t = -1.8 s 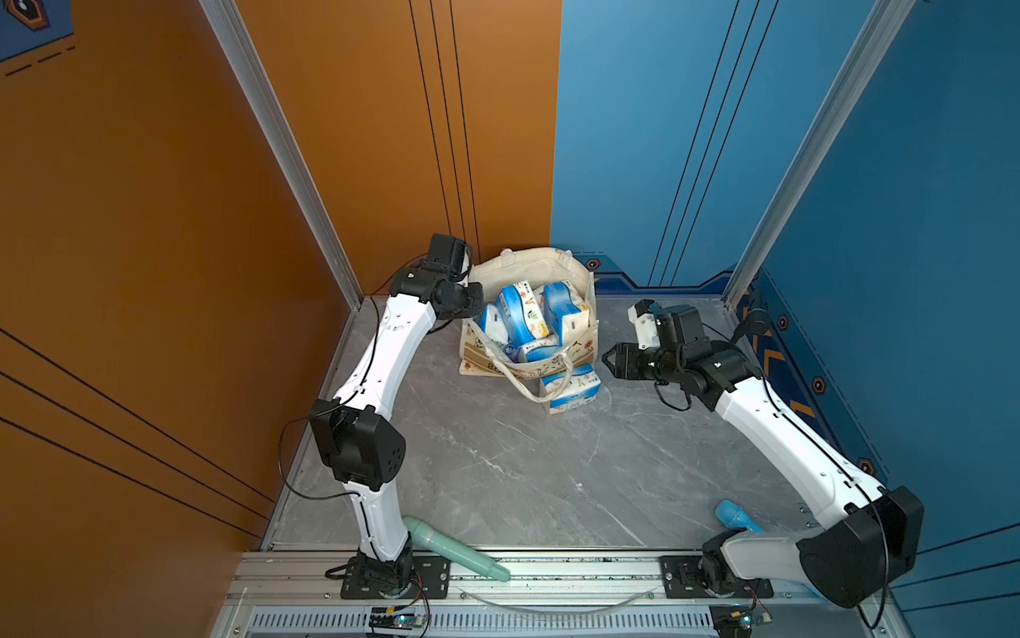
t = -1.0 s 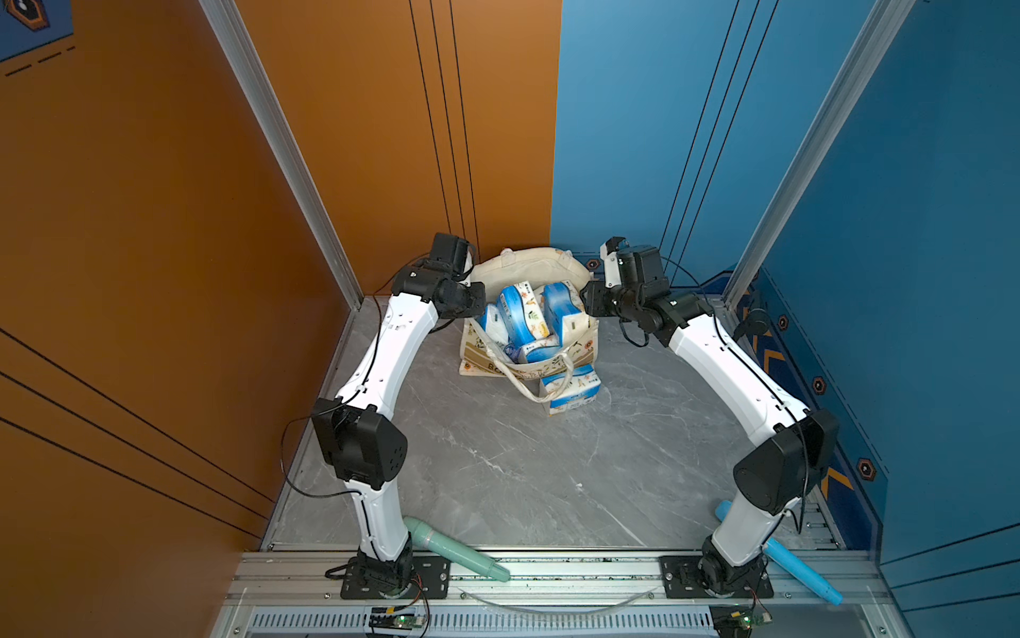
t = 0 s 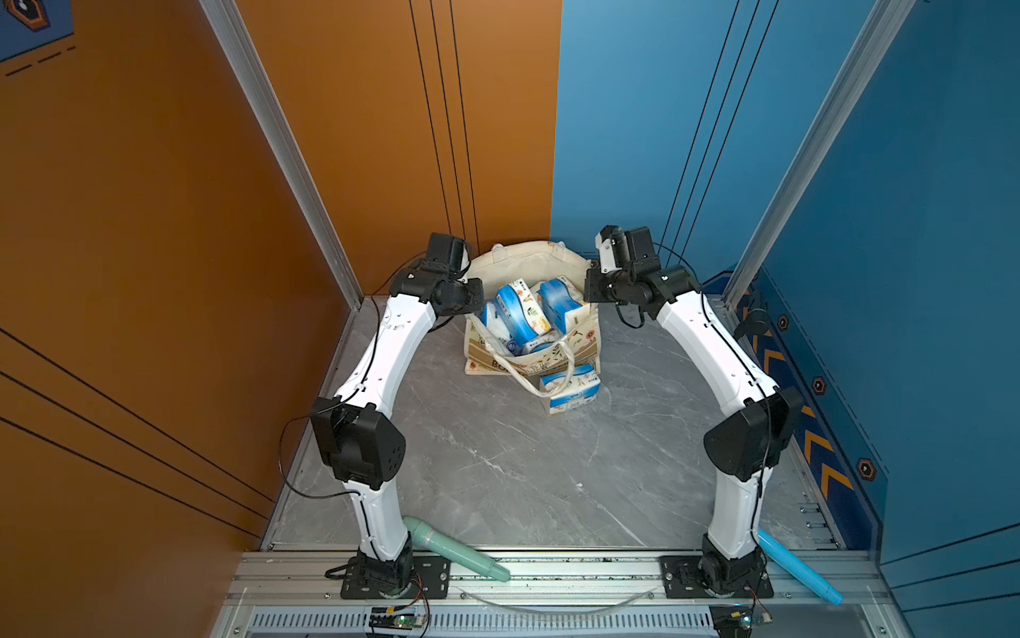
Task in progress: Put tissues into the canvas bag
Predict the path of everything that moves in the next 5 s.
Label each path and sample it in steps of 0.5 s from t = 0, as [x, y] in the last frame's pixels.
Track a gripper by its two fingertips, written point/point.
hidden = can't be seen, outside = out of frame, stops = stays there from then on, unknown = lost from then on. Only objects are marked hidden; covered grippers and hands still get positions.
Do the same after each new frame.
cream canvas bag: [532, 311] [530, 287] [511, 318] [502, 329] stops
blue and white tissue pack: [523, 311] [515, 292] [499, 321] [496, 333] [496, 340] [484, 349] stops
blue and white tissue pack: [561, 305] [562, 285] [538, 301] [520, 307] [516, 314] stops
robot's left gripper: [473, 300]/[473, 300] [456, 273]/[457, 273] [459, 317]/[460, 317] [483, 351]/[483, 351] [465, 345]/[465, 345] [450, 341]/[450, 340] stops
robot's right gripper: [588, 284]/[589, 284] [597, 256]/[598, 256] [570, 276]/[571, 276] [542, 264]/[542, 264] [541, 264]/[555, 266] [589, 317]/[621, 315] [587, 383]/[608, 381] [601, 401]/[617, 401] [593, 376]/[612, 377] [575, 368]/[607, 373] [554, 381]/[589, 388]

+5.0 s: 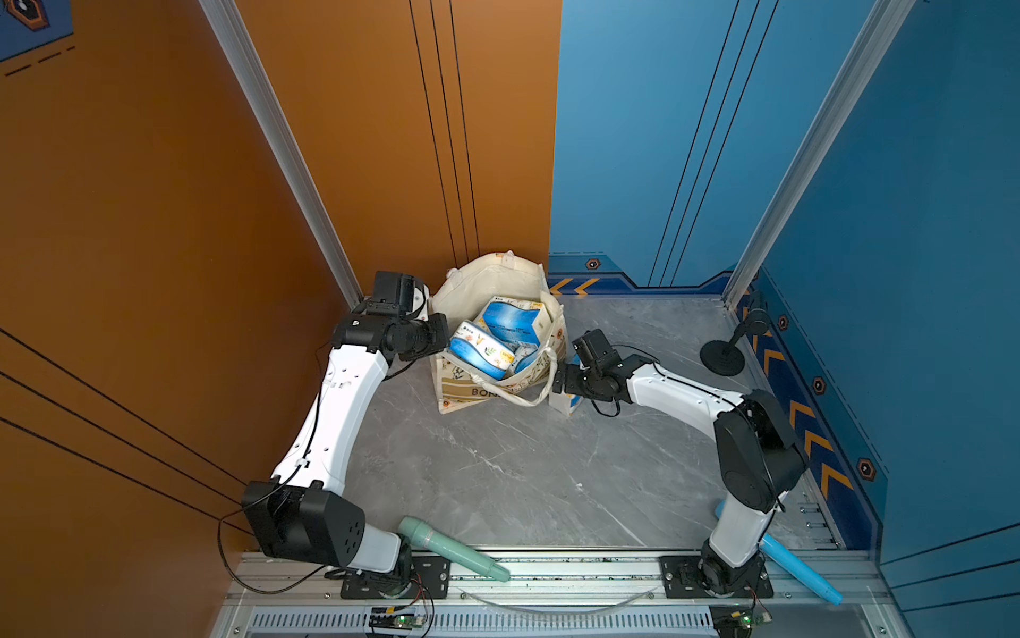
blue and white tissue pack: [567, 386] [568, 385] [573, 384] [591, 385] [590, 386] [595, 385] [594, 337] [534, 272] [491, 281] [477, 297] [485, 300]
robot's right gripper: [554, 381]/[589, 388] [550, 378]/[585, 386] [555, 377]/[590, 384] [579, 381]/[616, 386] [572, 375]/[609, 379] [579, 384]/[606, 386] [602, 346]/[621, 347] [517, 265]/[536, 261] [482, 298]/[499, 297] [471, 302]/[489, 298] [484, 312]/[500, 308]

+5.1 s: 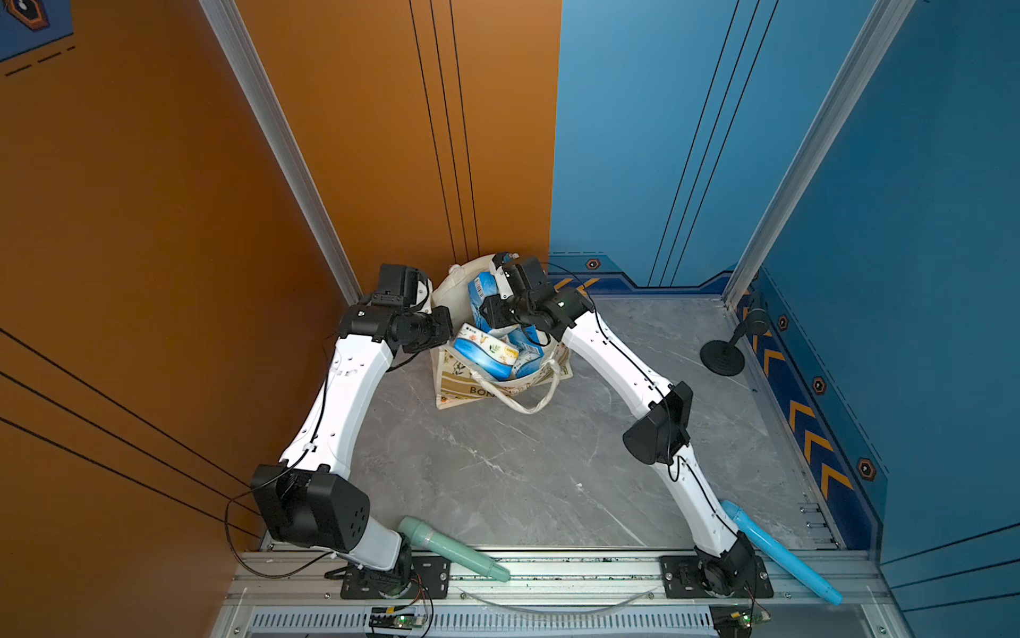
cream canvas bag: [500, 330] [502, 330] [502, 330] [502, 330] [503, 330] [532, 325] [559, 325] stops
blue and white tissue pack: [488, 301] [483, 305] [486, 305] [486, 304] [487, 303] [518, 300] [542, 311] [543, 319] stops
blue and white tissue pack: [484, 352] [486, 354] [486, 354] [485, 353] [484, 352] [506, 341] [531, 339] [537, 345] stops
blue and white tissue pack: [524, 332] [531, 333] [534, 332] [533, 331] [533, 329] [569, 318] [597, 321] [599, 329] stops
robot's left gripper: [450, 332]/[450, 332] [452, 332]/[453, 332] [452, 332]/[453, 332] [449, 330]/[450, 330] [449, 330]/[450, 330] [458, 325]/[458, 324] [491, 320]/[492, 320] [496, 320]/[497, 320] [488, 319]/[501, 317] [484, 313]/[503, 310] [474, 299]/[492, 295]
robot's right gripper: [481, 311]/[497, 307] [472, 320]/[497, 313] [485, 289]/[518, 278] [545, 299]/[574, 290] [549, 305]/[562, 301] [593, 305]/[594, 305] [625, 310]/[626, 310] [627, 309]/[642, 308] [615, 307]/[640, 305] [610, 305]/[637, 304] [612, 293]/[643, 293]

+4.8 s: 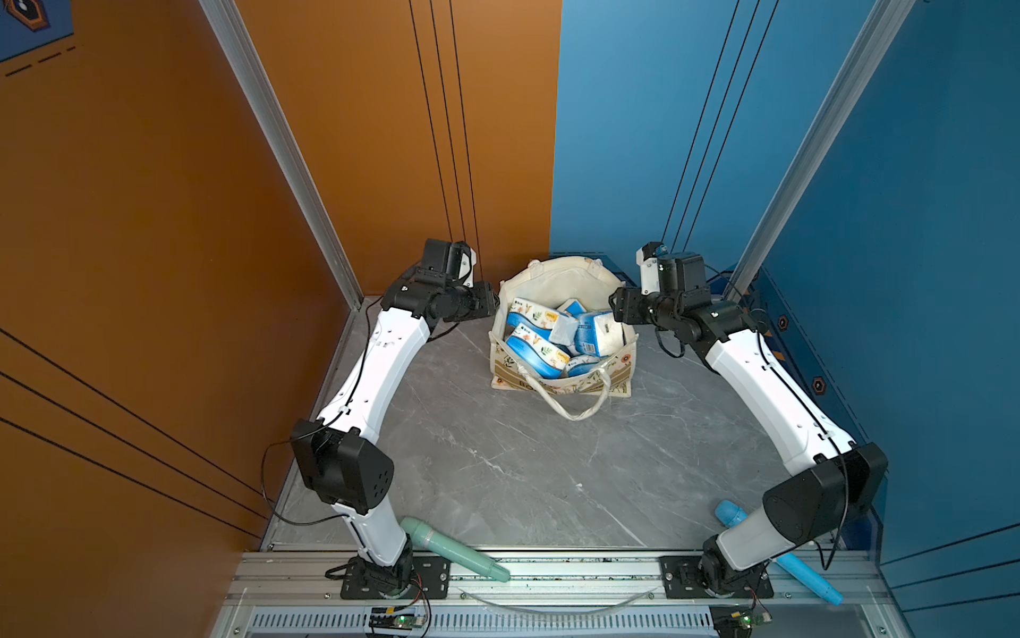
robot's left gripper: [479, 305]/[498, 301] [452, 300]/[470, 296] [401, 335]/[423, 329] [393, 386]/[432, 381] [405, 401]/[442, 400] [399, 384]/[437, 382] stops
robot's right gripper: [610, 299]/[639, 299] [637, 289]/[670, 292] [701, 330]/[737, 345] [683, 350]/[721, 367] [673, 362]/[712, 376] [666, 378]/[706, 387] stops

